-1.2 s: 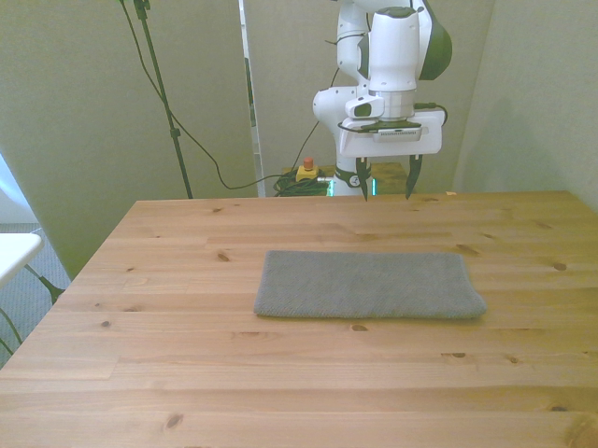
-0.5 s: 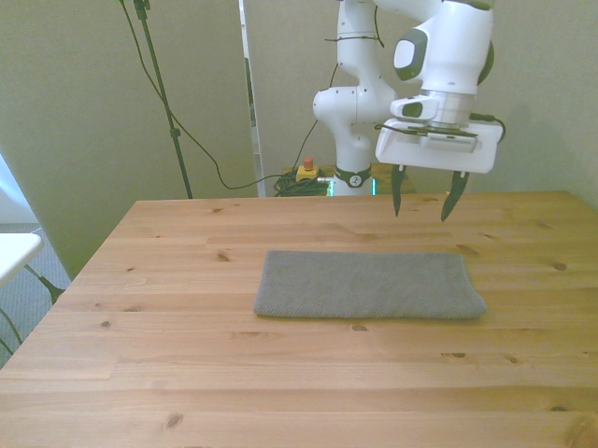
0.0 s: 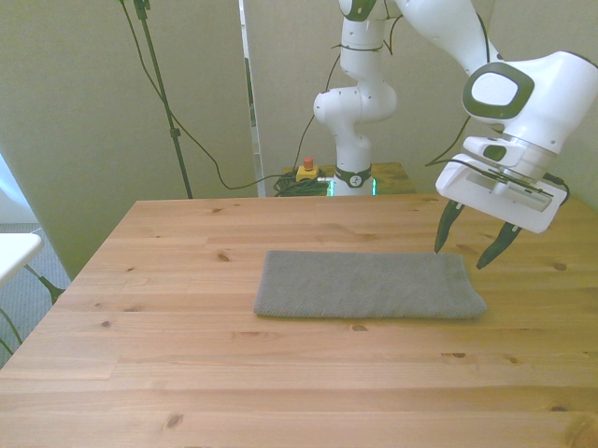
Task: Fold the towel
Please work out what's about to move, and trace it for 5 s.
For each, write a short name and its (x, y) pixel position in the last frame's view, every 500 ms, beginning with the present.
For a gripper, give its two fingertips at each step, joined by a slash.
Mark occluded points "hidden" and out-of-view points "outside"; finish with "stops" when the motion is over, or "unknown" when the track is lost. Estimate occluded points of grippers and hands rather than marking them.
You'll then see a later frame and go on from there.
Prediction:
gray towel: (368, 285) (368, 285) (368, 285) (368, 285) (367, 284) (365, 283) (363, 282) (359, 277) (345, 271) (324, 270) (302, 270)
gripper: (439, 249)/(478, 264) (442, 263)/(478, 281) (435, 265)/(470, 283) (427, 267)/(463, 286) (416, 264)/(454, 281) (421, 264)/(445, 275) (430, 266)/(437, 270) (433, 254)/(433, 254) (392, 212)/(392, 212) (322, 204)/(322, 204) (283, 231)/(283, 231)

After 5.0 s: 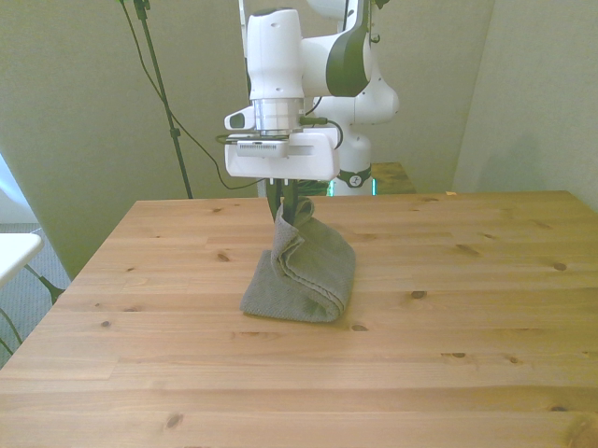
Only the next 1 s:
gripper: (283, 231)/(283, 231) (275, 243)/(281, 243) (270, 227)/(293, 228)

